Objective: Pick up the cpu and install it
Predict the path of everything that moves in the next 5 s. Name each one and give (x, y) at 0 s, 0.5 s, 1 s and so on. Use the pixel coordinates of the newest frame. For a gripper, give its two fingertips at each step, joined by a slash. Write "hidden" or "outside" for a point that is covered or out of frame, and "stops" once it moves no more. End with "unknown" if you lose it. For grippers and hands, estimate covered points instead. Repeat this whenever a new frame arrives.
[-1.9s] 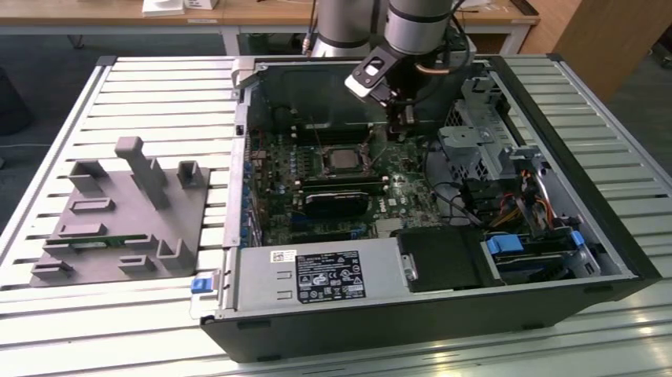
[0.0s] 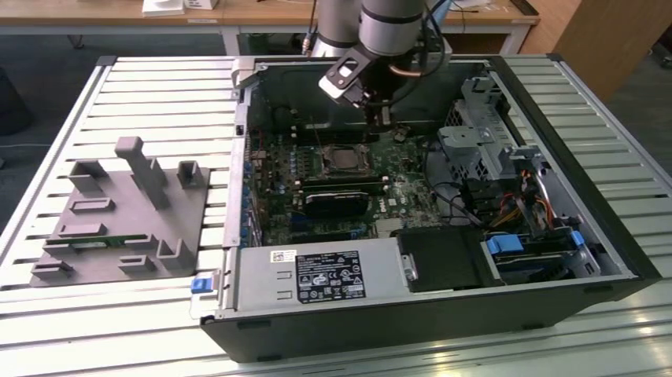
metal CPU socket lever: (370, 153) (368, 153) (366, 153) (364, 153) (362, 154) (360, 155) (358, 157) (356, 158) (353, 160) stops
gripper: (374, 155)/(374, 155) (371, 157)/(370, 157) (366, 159)/(366, 158) (363, 159)/(363, 159) (360, 160)/(360, 160) (355, 161)/(355, 161) (351, 165)/(351, 165) (347, 168)/(347, 168) (342, 170)/(342, 170) (338, 172)/(338, 172) (337, 174)/(337, 173)

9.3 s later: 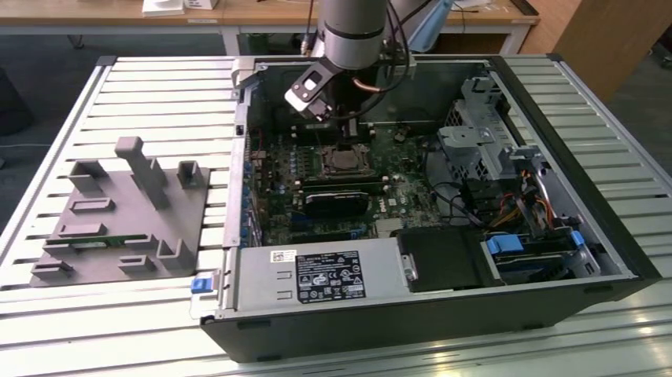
gripper: (347, 165)/(347, 165) (347, 157)/(347, 157) (347, 150)/(347, 150) stops

